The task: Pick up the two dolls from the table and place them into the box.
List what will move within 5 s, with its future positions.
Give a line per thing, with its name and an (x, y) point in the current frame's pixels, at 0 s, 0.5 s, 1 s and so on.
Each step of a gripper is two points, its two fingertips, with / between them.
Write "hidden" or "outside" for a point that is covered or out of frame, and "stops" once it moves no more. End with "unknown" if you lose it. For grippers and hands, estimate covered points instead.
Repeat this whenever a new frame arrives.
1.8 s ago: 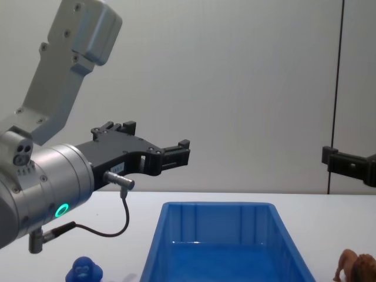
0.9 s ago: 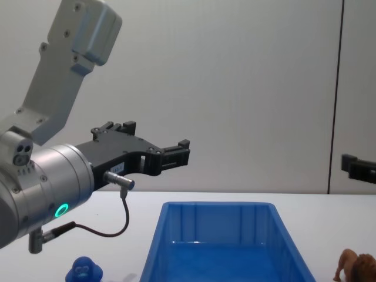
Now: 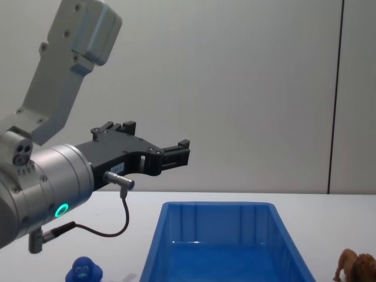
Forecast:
pink toy pig: hidden hidden hidden hidden hidden (374, 250) (372, 215) (356, 156) (301, 206) (247, 256) (233, 267)
right gripper: outside outside outside outside outside outside outside (357, 177)/(371, 165) (308, 184)/(328, 170) (258, 190)/(285, 176) (273, 200)/(305, 184)

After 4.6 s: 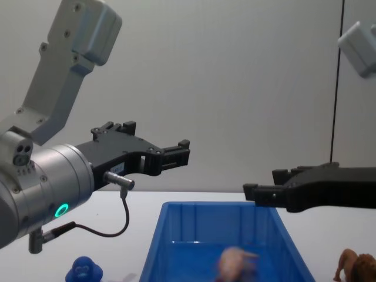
pink toy pig: (236, 266) (232, 267) (229, 268) (227, 269) stops
brown toy lion: (358, 268) (358, 268) (358, 268) (358, 268) (358, 268) (358, 268) (357, 267) (356, 250) (346, 216) (302, 241) (258, 267)
right gripper: (248, 192)/(277, 177) (279, 202)/(312, 185) (309, 212)/(346, 194) (330, 228)/(369, 210) (337, 254)/(372, 236) (344, 280)/(375, 263) (345, 280)/(370, 270) (348, 263)/(364, 252) (338, 219)/(355, 208) (302, 213)/(326, 200) (266, 206)/(297, 192)

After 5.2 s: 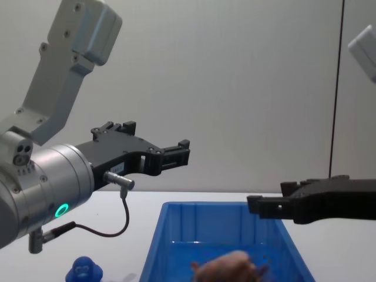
brown toy lion: (241, 278) (228, 279) (215, 280) (207, 281) stops
blue toy gorilla: (84, 272) (84, 272) (84, 272) (84, 272) (84, 272) (84, 272) (84, 272) (84, 272) (84, 271) (85, 260) (86, 233)
left gripper: (131, 126)/(185, 145) (130, 127)/(184, 146) (129, 127)/(183, 146) (114, 137)/(168, 156) (80, 168)/(136, 188) (58, 206)/(112, 226) (51, 236)/(100, 256) (55, 247)/(100, 267) (67, 256)/(104, 274) (78, 250)/(108, 264) (77, 224)/(108, 237)
right gripper: (251, 204)/(285, 189) (277, 199)/(312, 184) (302, 194)/(340, 179) (319, 191)/(358, 175) (324, 190)/(363, 175) stops

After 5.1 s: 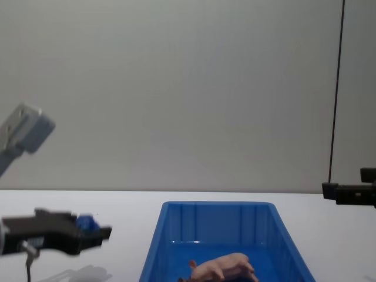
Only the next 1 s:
blue toy gorilla: (86, 228) (127, 182) (175, 208)
left gripper: (76, 219)/(107, 232) (118, 173)/(148, 186) (165, 151)/(194, 168)

